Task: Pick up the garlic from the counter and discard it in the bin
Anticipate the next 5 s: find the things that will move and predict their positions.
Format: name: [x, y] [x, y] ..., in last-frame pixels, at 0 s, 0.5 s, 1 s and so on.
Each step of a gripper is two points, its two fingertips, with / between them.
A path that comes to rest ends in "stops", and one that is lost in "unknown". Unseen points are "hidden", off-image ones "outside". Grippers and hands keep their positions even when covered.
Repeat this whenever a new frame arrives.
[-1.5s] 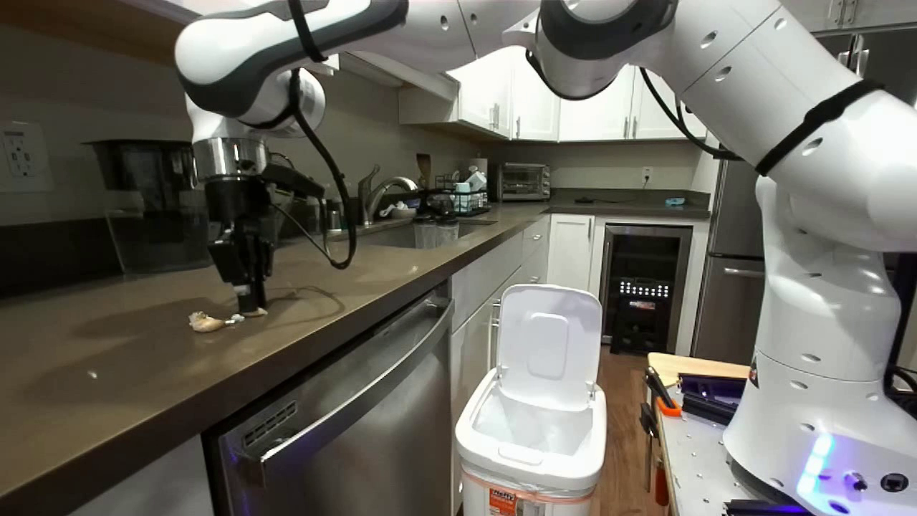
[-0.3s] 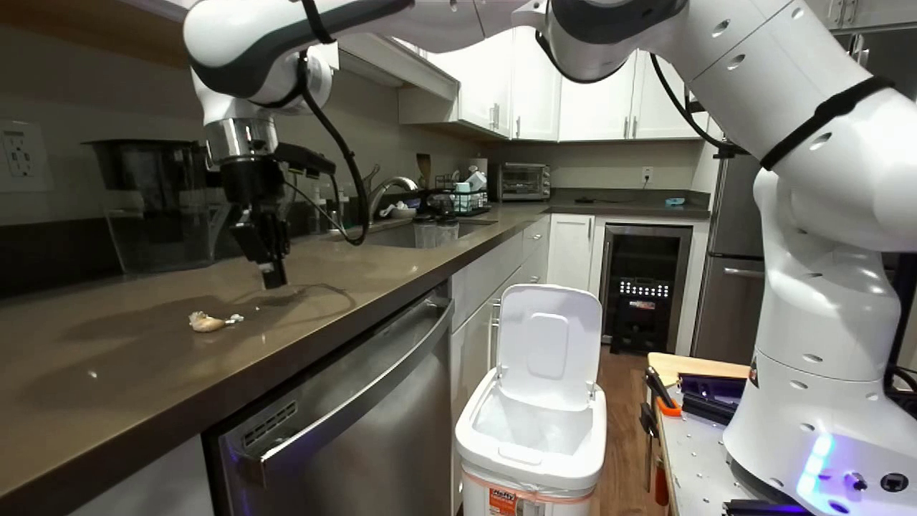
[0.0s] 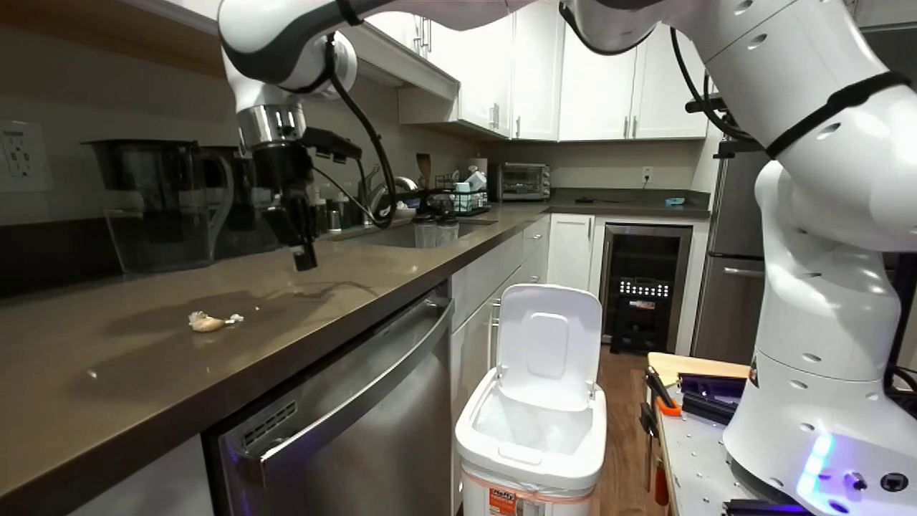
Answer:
small garlic piece: [307, 267] [372, 270] [438, 274] [487, 279] [506, 271] [519, 270] [526, 270] [531, 270] [534, 271] hidden hidden
gripper: [311, 268]/[307, 270] [369, 265]/[365, 266] [437, 272]/[433, 274] [497, 283]/[493, 284] [512, 274]/[507, 275] [522, 274]/[516, 275] [530, 274]/[524, 275] [535, 273]/[529, 274] [542, 270]/[529, 274] [535, 253]/[503, 261] [477, 221]/[442, 227]

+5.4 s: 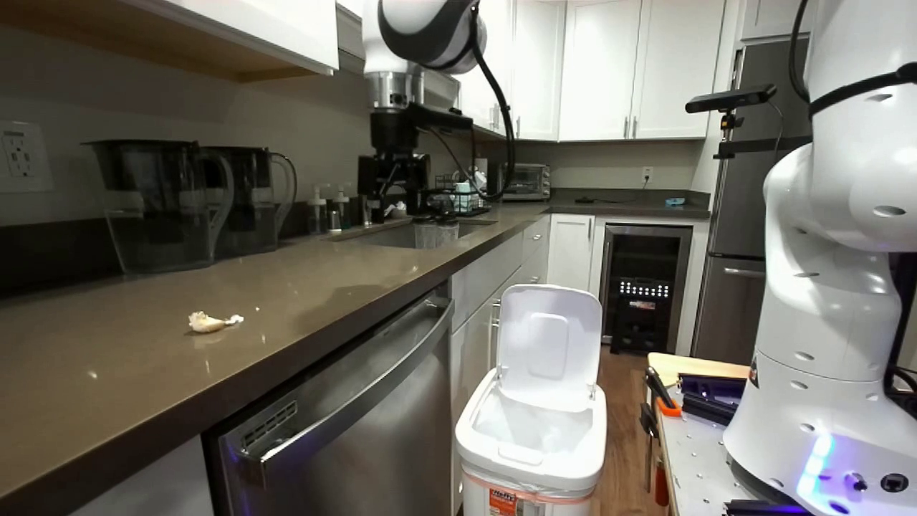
large beige garlic clove: [206, 322] [206, 322] [206, 322] [206, 322] [206, 322] [206, 322] [206, 322] [206, 322] [207, 313] [209, 304] [237, 288]
gripper: [411, 216]/[380, 224] [345, 226]/[322, 236] [302, 247]/[290, 259] [275, 263]/[268, 274] [245, 282]/[233, 294] [228, 294]/[214, 307] [224, 307]/[209, 319] [221, 317]/[210, 327] [213, 324]/[209, 327] [215, 321]/[212, 324] [237, 286]/[234, 289]

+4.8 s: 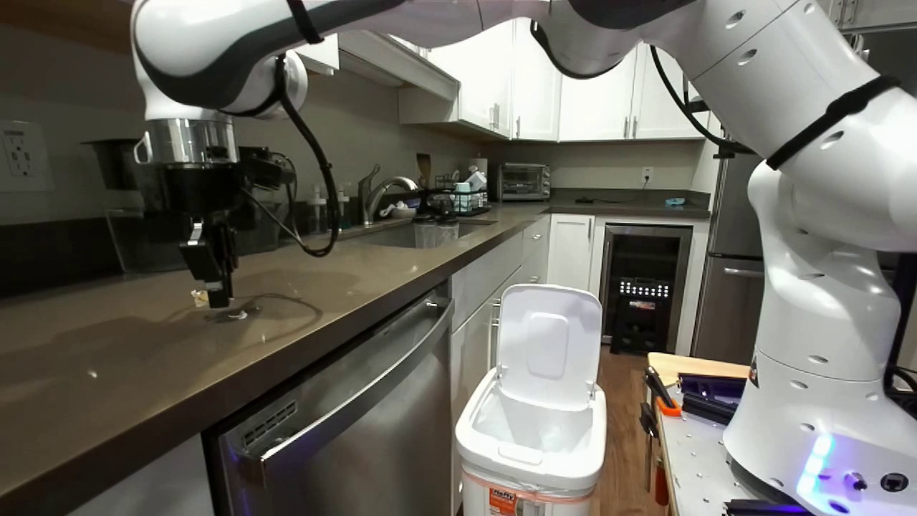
large beige garlic clove: [209, 298] [278, 273] [347, 258] [417, 261] [474, 267] [501, 268] [514, 269] [517, 309] [514, 357] hidden hidden
gripper: [224, 303]/[221, 307] [279, 268]/[275, 271] [357, 263]/[353, 265] [430, 266]/[426, 269] [486, 273]/[482, 275] [511, 275]/[506, 276] [524, 276]/[519, 278] [528, 276]/[522, 277] [535, 273]/[516, 277] [538, 265]/[503, 272] [520, 251]/[483, 257]

